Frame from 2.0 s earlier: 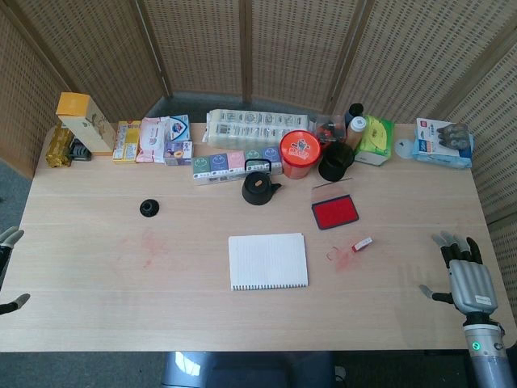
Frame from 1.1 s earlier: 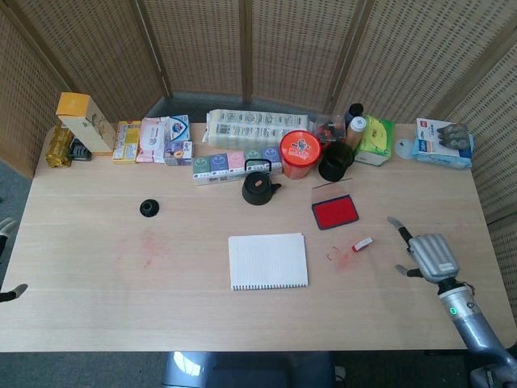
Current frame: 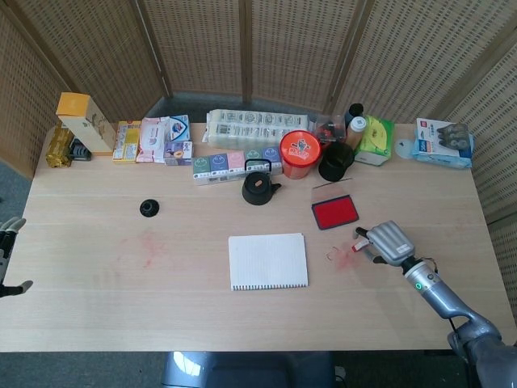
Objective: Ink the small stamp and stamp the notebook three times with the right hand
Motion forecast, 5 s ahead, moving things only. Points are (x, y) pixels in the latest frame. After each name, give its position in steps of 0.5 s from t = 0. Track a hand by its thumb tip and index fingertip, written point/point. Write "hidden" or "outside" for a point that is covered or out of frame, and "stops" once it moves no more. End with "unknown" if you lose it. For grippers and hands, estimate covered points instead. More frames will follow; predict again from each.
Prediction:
small white and red stamp: (362, 244) (362, 244) (362, 244) (362, 243) (361, 238) (351, 224) (337, 211) (330, 208) (330, 208) (328, 205) (308, 218)
right robot hand: (364, 249)/(355, 237) (367, 246)/(360, 239) (364, 246)/(359, 239) (363, 245)/(359, 239) (362, 240)/(358, 233) (353, 227)/(348, 220) (337, 215)/(332, 207) (329, 212)/(324, 204) (330, 213)/(325, 205) (328, 209)/(324, 201) (309, 221)/(305, 214)

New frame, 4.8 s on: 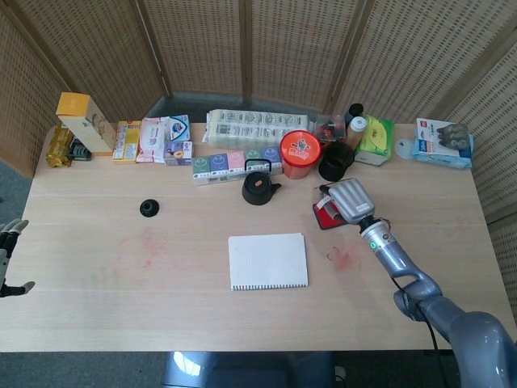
small white and red stamp: (325, 201) (288, 237) (281, 240) (261, 245) (254, 244) (254, 245) (254, 246) (254, 244) (260, 236) (267, 241) (271, 245)
right robot hand: (326, 205)/(322, 198) (291, 239)/(285, 232) (283, 241)/(278, 235) (263, 247)/(258, 240) (256, 246)/(251, 239) (255, 247)/(250, 240) (254, 247)/(250, 241) (256, 246)/(251, 240) (261, 239)/(255, 232) (268, 243)/(263, 237) (272, 247)/(267, 240)

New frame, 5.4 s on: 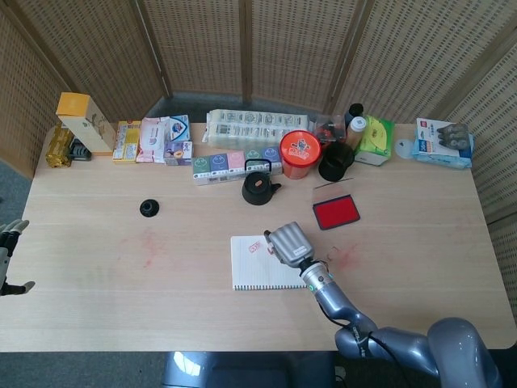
small white and red stamp: (273, 247) (274, 247) (274, 248) (280, 244) (286, 238) (290, 245) (287, 248) (288, 251) (289, 251) (289, 248) (288, 231)
right robot hand: (274, 249)/(269, 242) (274, 249)/(270, 242) (275, 250)/(270, 243) (281, 246)/(276, 239) (288, 241)/(283, 234) (291, 247)/(287, 239) (288, 250)/(284, 243) (290, 251)/(286, 245) (290, 252)/(286, 245) (291, 249)/(287, 242) (291, 234)/(286, 226)

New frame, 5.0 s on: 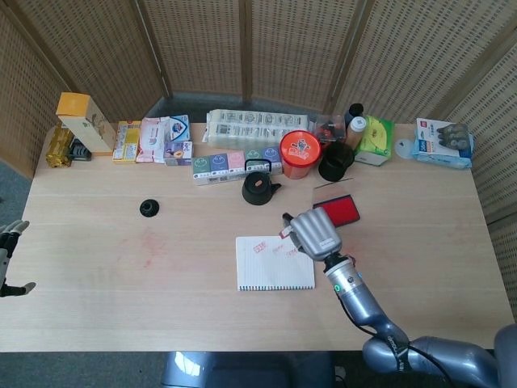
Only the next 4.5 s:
small white and red stamp: (288, 231) (316, 214) (362, 226) (366, 234) (367, 237) (367, 239) stops
right robot hand: (291, 234)/(286, 226) (319, 218)/(315, 209) (365, 228)/(364, 220) (370, 236)/(368, 227) (370, 238)/(368, 230) (370, 240)/(368, 232) (371, 241)/(368, 231) (372, 244)/(365, 228) (373, 246)/(365, 222) (385, 249)/(380, 213)

